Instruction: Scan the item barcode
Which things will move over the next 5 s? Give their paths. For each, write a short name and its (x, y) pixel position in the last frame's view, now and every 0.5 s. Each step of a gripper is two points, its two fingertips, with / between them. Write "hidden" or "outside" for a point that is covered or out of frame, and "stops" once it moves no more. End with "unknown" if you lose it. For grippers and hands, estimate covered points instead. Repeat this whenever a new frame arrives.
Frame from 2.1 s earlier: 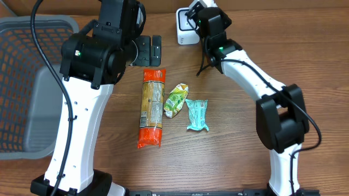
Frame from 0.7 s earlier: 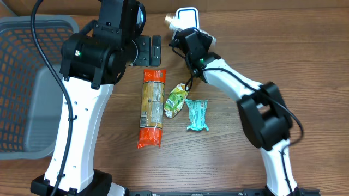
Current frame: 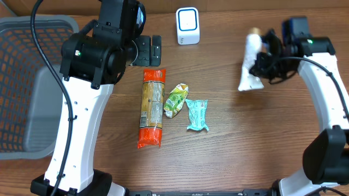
white tube with gold cap: (251, 62) (283, 82) (294, 83) (307, 85) (315, 91) (320, 99) stops
teal packet: (197, 115) (197, 115) (197, 115) (197, 115) (197, 115) (197, 115) (198, 115) (198, 115) (203, 115) (209, 113) (210, 109)
robot's right gripper: (253, 75)/(253, 75) (282, 90)/(282, 90) (290, 90)/(290, 90) (306, 89)/(306, 89) (309, 87)/(316, 96) (288, 71)/(307, 88) (200, 96)/(216, 97) (172, 126)/(191, 124) (174, 123)/(193, 122) (197, 115)/(218, 118) (218, 92)/(236, 95)

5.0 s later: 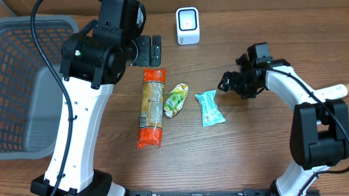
teal packet: (210, 109) (210, 109) (208, 111) (212, 110) (233, 99) (248, 100) (248, 106) (228, 107) (217, 86) hidden hidden
robot's right gripper: (219, 91)/(237, 94) (207, 105)/(222, 103) (206, 107)/(210, 106) (209, 110)/(210, 110) (237, 93)/(238, 93) (259, 91)/(260, 91) (257, 97)/(258, 97) (233, 100)/(233, 100) (217, 69)/(218, 69) outside outside

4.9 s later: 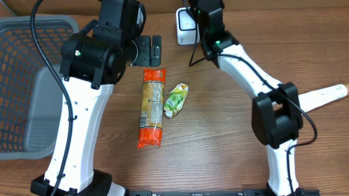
teal packet: hidden hidden (183, 4) (182, 5) (181, 15) (194, 26) (258, 64) (322, 102) (322, 110) (323, 115) (323, 115)
robot's right gripper: outside outside (179, 8)/(179, 8) (178, 3)/(178, 3) (177, 14)/(178, 14) (203, 23)/(203, 23) (283, 74)/(283, 74) (332, 101)/(333, 102) (333, 110)/(335, 113) (326, 84)/(341, 105) (248, 65)/(270, 78)

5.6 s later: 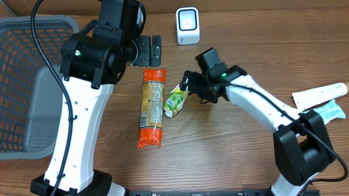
green and yellow snack pouch: (176, 100) (176, 101) (177, 105) (184, 107) (191, 109) (190, 109) (196, 105) (206, 97) (212, 93) (213, 94) (213, 96)
robot's right gripper: (182, 88)/(205, 95) (174, 92)/(195, 98) (182, 99)/(185, 99) (187, 101)/(190, 101) (203, 99)/(212, 96) (184, 95)/(198, 83) (197, 96)/(199, 94) (230, 93)/(240, 95) (227, 110)/(241, 110) (216, 67)/(232, 66) (217, 92)/(233, 90)

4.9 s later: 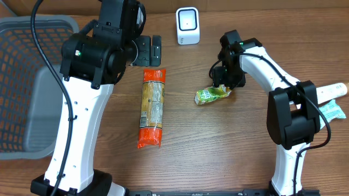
green and yellow snack pouch: (213, 95) (210, 101) (203, 100) (203, 101) (203, 100) (201, 101) (198, 103) (197, 105) (209, 101) (219, 102) (225, 100)
robot's right gripper: (216, 89)/(231, 87) (217, 111)/(234, 110) (207, 122)/(220, 117) (204, 101)/(218, 91) (206, 112)/(217, 101) (200, 112)/(210, 105) (198, 112)/(207, 108) (199, 113)/(201, 113) (219, 105)/(221, 104) (214, 109)/(234, 103) (230, 95)/(254, 98)

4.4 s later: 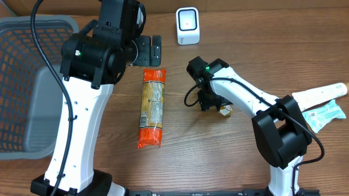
green and yellow snack pouch: (218, 103) (224, 100) (230, 98) (235, 98) (238, 103) (236, 105) (237, 105) (240, 105) stops
robot's right gripper: (214, 108)/(233, 102) (229, 92)/(253, 93) (230, 104)/(248, 108) (225, 109)/(240, 108) (240, 111)/(245, 111) (238, 109)/(243, 107) (236, 89)/(255, 91) (246, 97)/(260, 106) (237, 99)/(250, 108) (243, 109)/(247, 111) (239, 100)/(249, 99)

